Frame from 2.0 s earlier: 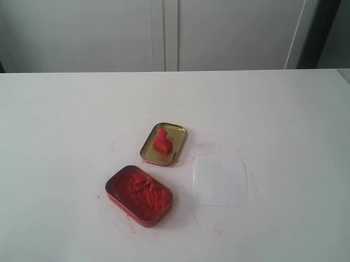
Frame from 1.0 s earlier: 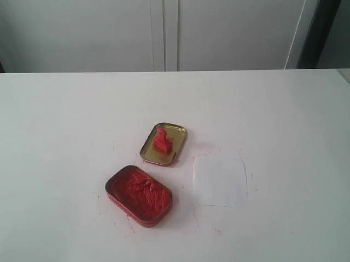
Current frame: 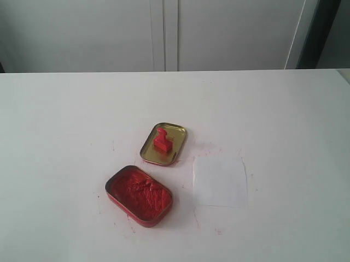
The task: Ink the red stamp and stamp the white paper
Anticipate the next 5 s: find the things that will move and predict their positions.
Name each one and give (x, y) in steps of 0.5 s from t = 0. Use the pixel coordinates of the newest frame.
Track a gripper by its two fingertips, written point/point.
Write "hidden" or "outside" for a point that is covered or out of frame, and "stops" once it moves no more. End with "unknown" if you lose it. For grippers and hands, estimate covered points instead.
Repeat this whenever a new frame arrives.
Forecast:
robot's right gripper: outside outside outside outside outside (345, 114)/(345, 114) (314, 108)/(315, 108) (265, 105)/(265, 105) (227, 108)/(227, 108) (195, 111)/(195, 111) (167, 117)/(167, 117)

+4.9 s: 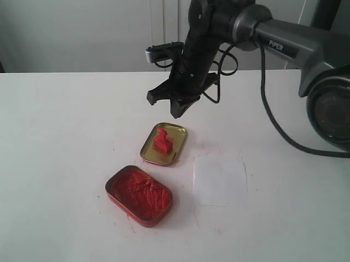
red stamp: (162, 141) (162, 141) (162, 134) (161, 128) (160, 121) (152, 137) (144, 154) (137, 168) (136, 172) (134, 176) (133, 178)
robot's right gripper: (173, 117)/(173, 117) (155, 126)/(157, 124) (155, 141)/(164, 133) (159, 140)/(163, 137) (156, 121)/(160, 118) (158, 117)/(162, 115) (147, 130)/(152, 127) (129, 170)/(134, 166) (128, 168)/(133, 164) (132, 175)/(137, 171) (134, 182)/(139, 178)

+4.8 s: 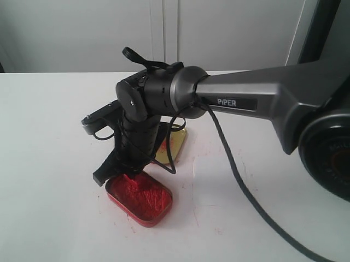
red stamp: (133, 178) (133, 178) (132, 178) (138, 179) (137, 171) (137, 170) stops
red ink pad tin: (139, 196) (139, 196) (139, 196) (144, 196) (144, 191) stops
robot's right gripper: (132, 177)/(137, 174) (135, 184)/(139, 180) (134, 182)/(139, 179) (136, 176)/(141, 172) (136, 169)/(141, 165) (137, 167)/(141, 163) (137, 165)/(141, 161) stops

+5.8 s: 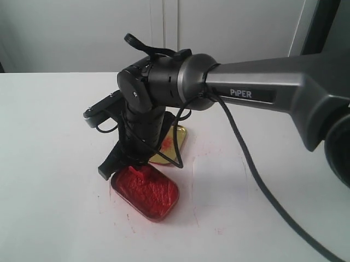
red stamp: (137, 169) (136, 170) (135, 169) (138, 170) (162, 162) (197, 160) (209, 162) (215, 163) (219, 165) (217, 166) (215, 166)
robot's right gripper: (136, 166)/(141, 162) (134, 166)/(139, 162) (134, 166)/(139, 162) (135, 169)/(140, 166) (156, 156)/(161, 153) (191, 156)/(196, 155) (221, 162)/(226, 160) (221, 159)/(227, 157) (213, 163)/(218, 162) stops

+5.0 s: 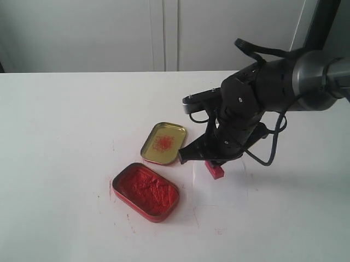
robot's right gripper: (211, 164)/(216, 162) (213, 168)/(219, 167) (215, 164)/(221, 163) (215, 178)/(220, 176) (215, 181)/(220, 179) (215, 182)/(221, 181) (214, 178)/(220, 176) (219, 175)/(225, 173) (216, 164)/(222, 163) (212, 169)/(218, 168) (213, 171)/(218, 170)

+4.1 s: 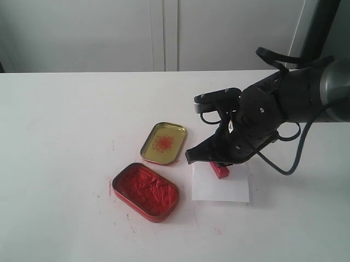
red stamp: (220, 166) (219, 169) (217, 172) (215, 164) (219, 148) (220, 137) (210, 136) (207, 138) (208, 141) (210, 142) (212, 143)
robot's right gripper: (215, 164)/(221, 162) (212, 169)/(218, 168) (212, 171)/(218, 170) (210, 163)/(216, 162) (215, 147)/(221, 147) (215, 131)/(219, 133) (199, 128)/(203, 131) (201, 134)/(204, 137) (199, 134)/(207, 141) (213, 120)/(227, 132) (228, 121)/(243, 132)

